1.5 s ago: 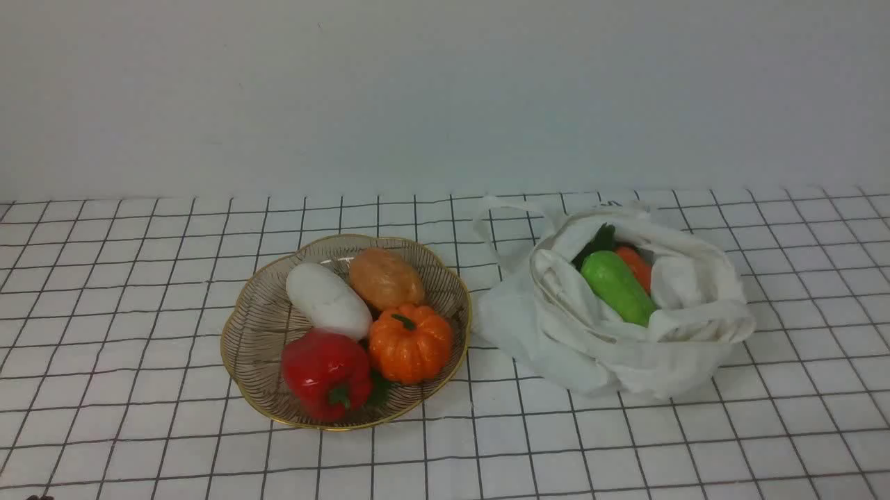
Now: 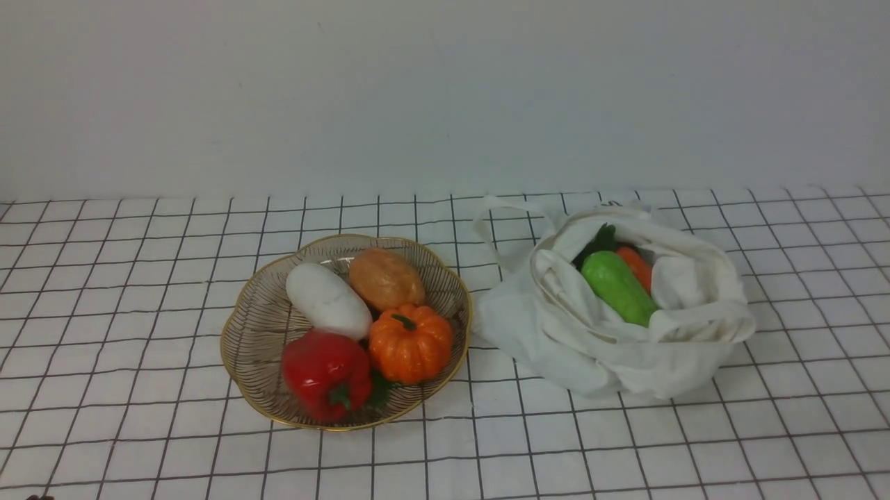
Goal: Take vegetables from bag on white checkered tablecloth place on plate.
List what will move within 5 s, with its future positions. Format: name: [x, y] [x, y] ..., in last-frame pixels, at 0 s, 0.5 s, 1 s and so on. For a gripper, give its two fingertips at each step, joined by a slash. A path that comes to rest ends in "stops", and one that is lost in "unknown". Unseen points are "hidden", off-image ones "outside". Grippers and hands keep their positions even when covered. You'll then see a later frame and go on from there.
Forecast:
light green gourd: [620, 289] [620, 289] [620, 289] [620, 289] [622, 293] [645, 269] [565, 216] [368, 229] [245, 310] [274, 321] [275, 321]
robot's right gripper: outside outside [763, 225]/[764, 225] [609, 243]/[643, 227] [589, 280]/[630, 261] [609, 262]/[640, 243] [605, 178]/[642, 163] [270, 237]/[306, 214] [210, 286]/[244, 267] [213, 277]/[262, 252] [389, 167]/[416, 147]

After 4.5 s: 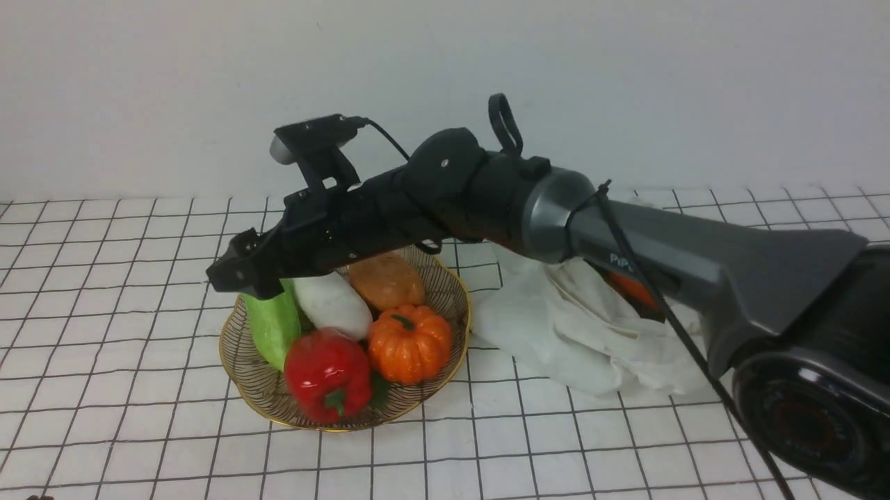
robot's right gripper: [213, 277]/[262, 252] [389, 167]/[416, 147] outside outside outside outside outside outside outside stops

